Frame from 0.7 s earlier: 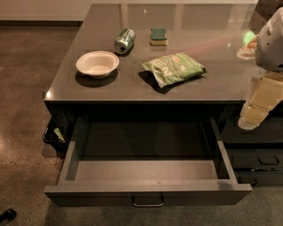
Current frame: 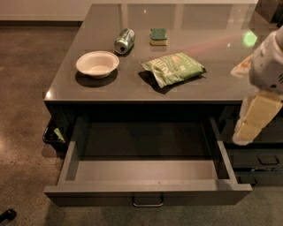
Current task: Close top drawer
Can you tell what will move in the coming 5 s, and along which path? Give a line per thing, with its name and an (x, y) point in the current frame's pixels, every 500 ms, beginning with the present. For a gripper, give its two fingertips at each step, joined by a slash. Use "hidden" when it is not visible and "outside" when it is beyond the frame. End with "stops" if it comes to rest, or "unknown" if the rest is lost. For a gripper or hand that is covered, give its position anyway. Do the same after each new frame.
robot gripper: (232, 72)/(240, 142) (224, 93)/(232, 161) (216, 113)/(225, 180) (210, 133)/(219, 200) (208, 139)/(218, 207) (207, 154)/(216, 221) (202, 166)/(212, 224) (195, 176)/(207, 224) (194, 181)/(206, 224) (194, 182)/(207, 224) (195, 184)/(208, 224)

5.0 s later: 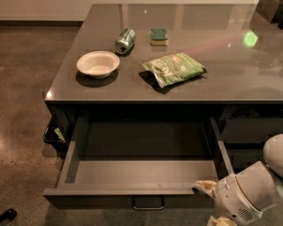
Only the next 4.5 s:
dark gray drawer: (148, 161) (148, 161) (148, 161) (148, 161) (148, 159) (148, 153) (147, 142) (147, 135) (146, 135) (146, 128)
robot gripper: (195, 184)/(208, 224) (199, 183)/(214, 224) (204, 181)/(219, 224) (200, 194)/(216, 224) (194, 197)/(208, 224) (188, 190)/(200, 224) (184, 178)/(193, 224) (181, 169)/(189, 221) (178, 158)/(186, 205) (179, 150)/(185, 201)

